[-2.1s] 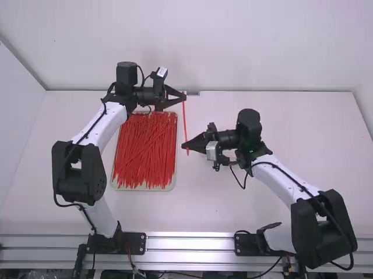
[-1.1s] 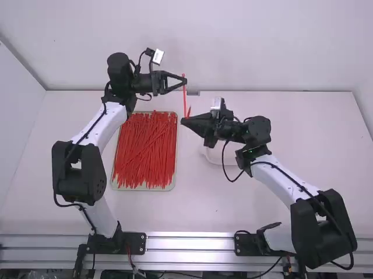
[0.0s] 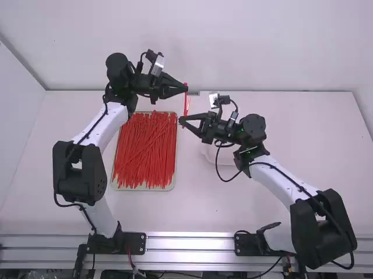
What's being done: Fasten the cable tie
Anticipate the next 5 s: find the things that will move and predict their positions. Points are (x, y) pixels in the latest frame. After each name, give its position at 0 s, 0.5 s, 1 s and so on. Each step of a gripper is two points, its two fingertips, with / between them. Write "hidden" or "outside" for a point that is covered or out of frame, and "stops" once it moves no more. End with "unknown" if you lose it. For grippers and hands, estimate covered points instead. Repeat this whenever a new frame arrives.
red cable tie: (186, 107) (187, 109) (188, 112) (186, 112) (187, 113) (188, 113) (188, 114) (189, 115) (189, 114) stops
robot's left gripper: (188, 89)/(188, 89) (189, 91)/(189, 91) (194, 94)/(194, 94) (188, 94)/(188, 94) (190, 98)/(190, 98) (194, 99)/(194, 99) (193, 99)/(193, 99) (193, 101)/(193, 101) (193, 102)/(193, 102) (194, 102)/(194, 102) (198, 104)/(198, 104)
robot's right gripper: (181, 119)/(181, 119) (181, 120)/(181, 120) (180, 123)/(180, 123) (180, 123)/(180, 123) (180, 122)/(180, 122) (181, 121)/(181, 121) (182, 119)/(182, 119) (183, 118)/(183, 118) (184, 117)/(184, 117) (190, 113)/(190, 113) (191, 111)/(191, 111)

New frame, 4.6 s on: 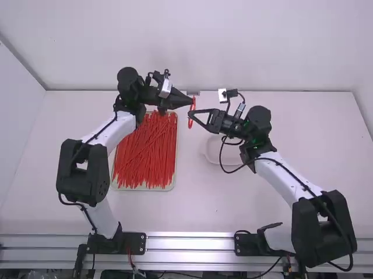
red cable tie: (192, 113) (192, 113) (192, 114) (192, 115) (193, 115) (189, 115) (190, 118) (193, 121) (193, 121) (195, 121) (199, 120)
robot's left gripper: (195, 102)/(195, 102) (198, 103)/(198, 103) (196, 106)/(196, 106) (195, 108)/(195, 108) (196, 109)/(196, 109) (194, 109)/(194, 109) (192, 113)/(192, 113) (196, 116)/(196, 116) (196, 116)/(196, 116) (198, 117)/(198, 117) (197, 124)/(197, 124)
robot's right gripper: (190, 113)/(190, 113) (191, 111)/(191, 111) (190, 113)/(190, 113) (189, 112)/(189, 112) (191, 111)/(191, 111) (192, 111)/(192, 111) (196, 106)/(197, 106) (197, 105)/(197, 105) (197, 104)/(197, 104) (201, 105)/(201, 105) (208, 100)/(208, 100)

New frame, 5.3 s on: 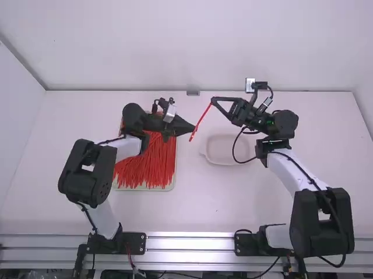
red cable tie: (201, 119) (202, 121) (203, 121) (193, 119) (184, 102) (188, 88) (197, 84) (199, 80) (199, 81) (208, 83) (214, 94)
robot's left gripper: (196, 129)/(196, 129) (195, 136)/(195, 136) (195, 138)/(195, 138) (188, 139)/(188, 139) (179, 123)/(179, 123) (180, 106)/(180, 106) (192, 107)/(192, 107) (194, 108)/(194, 108) (196, 101)/(192, 113) (189, 93)/(186, 108) (178, 103)/(180, 106)
robot's right gripper: (213, 99)/(213, 99) (214, 99)/(214, 99) (218, 95)/(218, 95) (226, 88)/(226, 87) (218, 99)/(217, 97) (200, 104)/(201, 101) (192, 99)/(195, 96) (194, 95)/(194, 95) (193, 98)/(193, 98) (204, 99)/(204, 99) (211, 108)/(211, 108)

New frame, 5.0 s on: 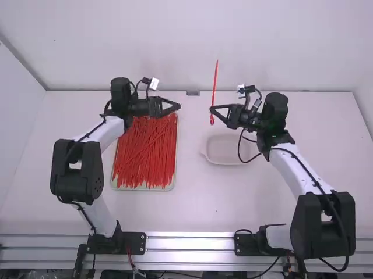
red cable tie: (214, 94) (216, 107) (229, 115) (233, 120) (232, 125) (231, 132) (229, 139) (229, 143) (230, 145) stops
robot's left gripper: (178, 103)/(180, 106) (170, 125)/(179, 125) (170, 126)/(179, 129) (170, 128)/(179, 130) (170, 128)/(179, 130) (170, 128)/(179, 130) (170, 128)/(179, 130) (168, 129)/(178, 131) (159, 127)/(172, 130) (145, 131)/(164, 131) (140, 126)/(158, 128)
robot's right gripper: (211, 108)/(211, 108) (214, 119)/(214, 119) (227, 125)/(227, 125) (232, 135)/(232, 135) (229, 135)/(229, 135) (229, 135)/(229, 135) (226, 134)/(232, 135) (219, 134)/(238, 135) (223, 135)/(243, 136) (220, 138)/(241, 138) (236, 150)/(256, 152)

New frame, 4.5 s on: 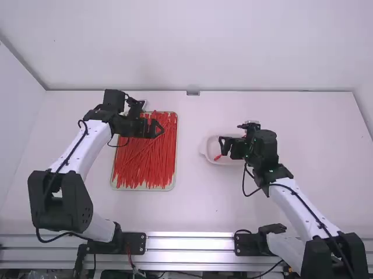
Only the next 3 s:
robot's left gripper: (145, 131)/(164, 131) (140, 126)/(158, 128) (130, 126)/(144, 128) (121, 135)/(126, 135) (124, 157)/(124, 157) (126, 167)/(126, 167) (123, 161)/(123, 161)
robot's right gripper: (220, 138)/(241, 138) (236, 150)/(256, 152) (252, 170)/(265, 171) (258, 170)/(263, 170) (264, 162)/(264, 162) (267, 159)/(267, 159) (267, 159)/(267, 159)

